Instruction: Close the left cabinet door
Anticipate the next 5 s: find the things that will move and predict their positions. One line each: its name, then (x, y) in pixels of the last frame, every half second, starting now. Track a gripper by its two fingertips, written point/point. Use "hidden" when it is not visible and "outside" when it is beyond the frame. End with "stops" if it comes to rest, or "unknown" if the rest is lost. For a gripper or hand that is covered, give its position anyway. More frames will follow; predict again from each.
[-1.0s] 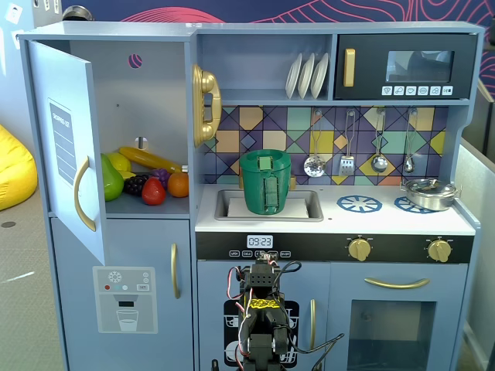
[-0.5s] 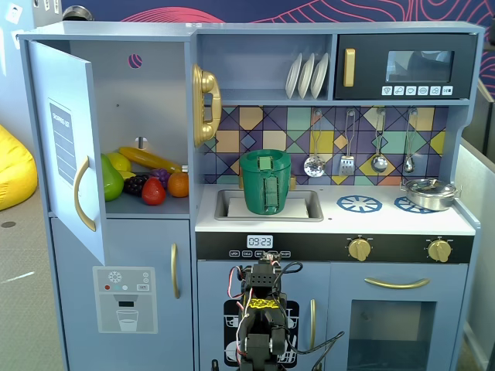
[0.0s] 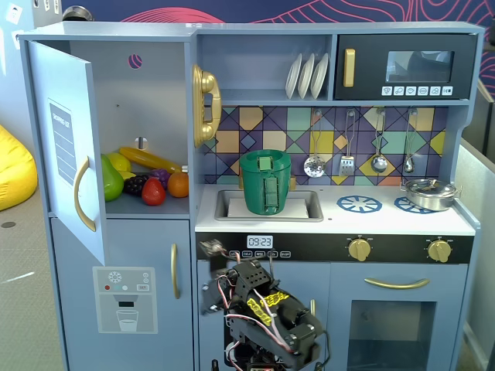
blue cabinet door with shopping list: (66, 142) (66, 142) (66, 142) (69, 142) (72, 142) (83, 139) (104, 132) (111, 128) stops
gripper: (217, 320)/(217, 320) (121, 282)/(121, 282) (71, 266)/(71, 266) (34, 257)/(34, 257) (31, 253)/(31, 253) (68, 230)/(68, 230) (125, 208)/(125, 208) (162, 191)/(162, 191) (156, 214)/(156, 214) (217, 247)/(217, 247) (267, 311)/(267, 311)

